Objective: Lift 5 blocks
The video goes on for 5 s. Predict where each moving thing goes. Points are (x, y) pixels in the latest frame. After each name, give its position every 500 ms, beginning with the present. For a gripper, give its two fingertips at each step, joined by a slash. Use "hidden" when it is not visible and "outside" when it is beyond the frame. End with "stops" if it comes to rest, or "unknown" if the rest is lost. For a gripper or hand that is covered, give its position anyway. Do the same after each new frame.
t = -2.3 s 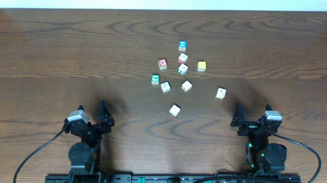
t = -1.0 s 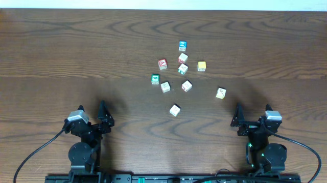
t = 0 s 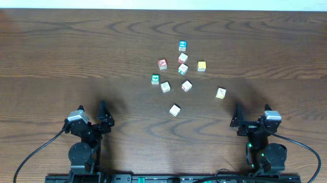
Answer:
robot's right gripper: (237, 103)/(264, 105) (238, 103)/(265, 105) (235, 104)/(262, 104) (222, 111)/(247, 103) (226, 107)/(252, 101) (228, 94)/(253, 95) (223, 90)/(247, 91) (221, 87)/(240, 89) (213, 94)/(230, 100) (213, 92)/(228, 98) (217, 90)/(225, 92)

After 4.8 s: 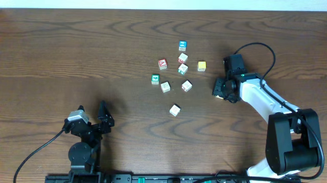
white block with yellow side: (221, 94) (220, 94) (215, 96) hidden hidden hidden hidden hidden (203, 123) stops
robot's right gripper: (216, 90)/(227, 93) (219, 91)/(223, 92) (212, 94)/(217, 95) (213, 104)/(218, 104) (197, 108)/(202, 107) (200, 120)/(205, 120) (199, 120)/(206, 121) (197, 119)/(208, 120) (189, 109)/(207, 109) (178, 91)/(196, 84) (179, 90)/(195, 83)

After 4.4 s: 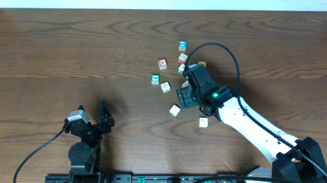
robot's right gripper: (180, 94)/(198, 88) (180, 87)/(197, 80) (179, 90)/(193, 83) (184, 85)/(197, 80) (181, 89)/(193, 83) (182, 87)/(189, 83) (184, 86)/(189, 84) (185, 80)/(190, 78) (207, 81)/(214, 79) (222, 108)/(228, 107) (215, 120)/(221, 120)

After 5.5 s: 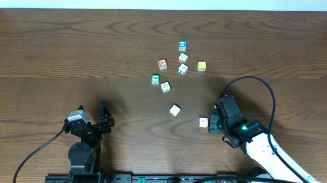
robot's right gripper: (212, 121)/(218, 121) (210, 121)/(215, 121) (208, 121)/(214, 122) (207, 121)/(212, 122) (208, 120)/(214, 121) (208, 121)/(214, 122) (208, 120)/(213, 121) (206, 121)/(215, 122) (205, 117)/(215, 118) (206, 115)/(216, 116) (212, 108)/(216, 109)

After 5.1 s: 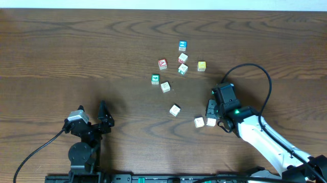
robot's right gripper: (213, 107)/(216, 107) (222, 120)/(222, 120) (217, 120)/(217, 120) (212, 121)/(212, 121) (214, 124)/(214, 124) (213, 109)/(219, 109) (182, 97)/(198, 90) (172, 113)/(185, 104) (171, 119)/(181, 109) (171, 116)/(179, 108) (172, 115)/(178, 109)

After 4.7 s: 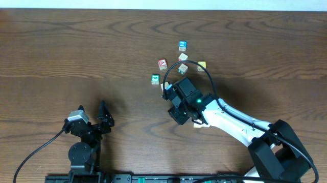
robot's right gripper: (171, 115)/(179, 108) (171, 115)/(179, 108) (171, 115)/(179, 108) (172, 116)/(178, 110) (170, 114)/(177, 107) (171, 112)/(177, 107) (174, 112)/(178, 108) (172, 107)/(176, 104) (184, 95)/(189, 92) (224, 93)/(230, 92) (216, 118)/(221, 118)

